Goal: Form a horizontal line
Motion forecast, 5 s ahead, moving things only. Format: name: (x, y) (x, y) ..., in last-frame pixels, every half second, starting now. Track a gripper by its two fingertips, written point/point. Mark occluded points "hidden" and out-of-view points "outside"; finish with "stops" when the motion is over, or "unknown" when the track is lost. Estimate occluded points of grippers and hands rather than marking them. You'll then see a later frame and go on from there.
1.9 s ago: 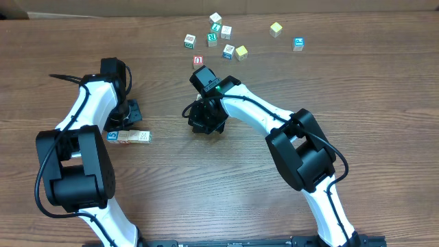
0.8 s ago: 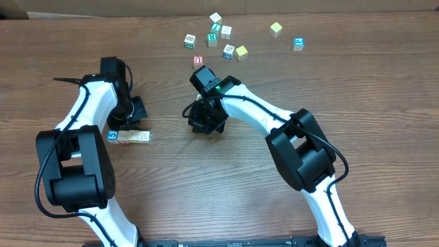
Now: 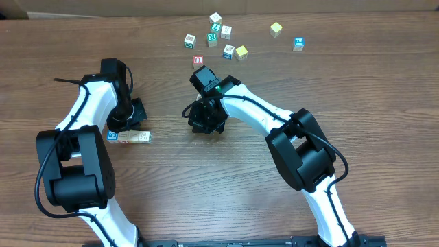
robot's left gripper: (137, 126)/(137, 126) (136, 120)/(136, 120) (116, 91)/(116, 91) (44, 128)/(61, 120) (42, 173)/(91, 149) (44, 176)/(92, 152) stops
robot's right gripper: (197, 131)/(197, 131) (197, 131)/(197, 131) (218, 138)/(218, 138) (285, 116)/(299, 119) (381, 136)/(424, 154) (403, 126)/outside (402, 131)/(421, 146) (362, 138)/(389, 129) (344, 128)/(368, 128) (325, 133)/(355, 138) (324, 134)/(355, 138)

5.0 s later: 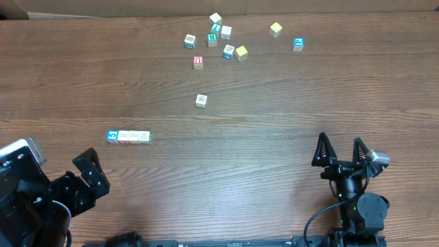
robot's left gripper: (45, 177)/(93, 153) (55, 172)/(104, 154) (52, 226)/(107, 219) (91, 148)/(132, 144) (105, 151)/(140, 143) (98, 156)/(131, 143) (96, 151)/(130, 139) (104, 147)/(142, 142) stops

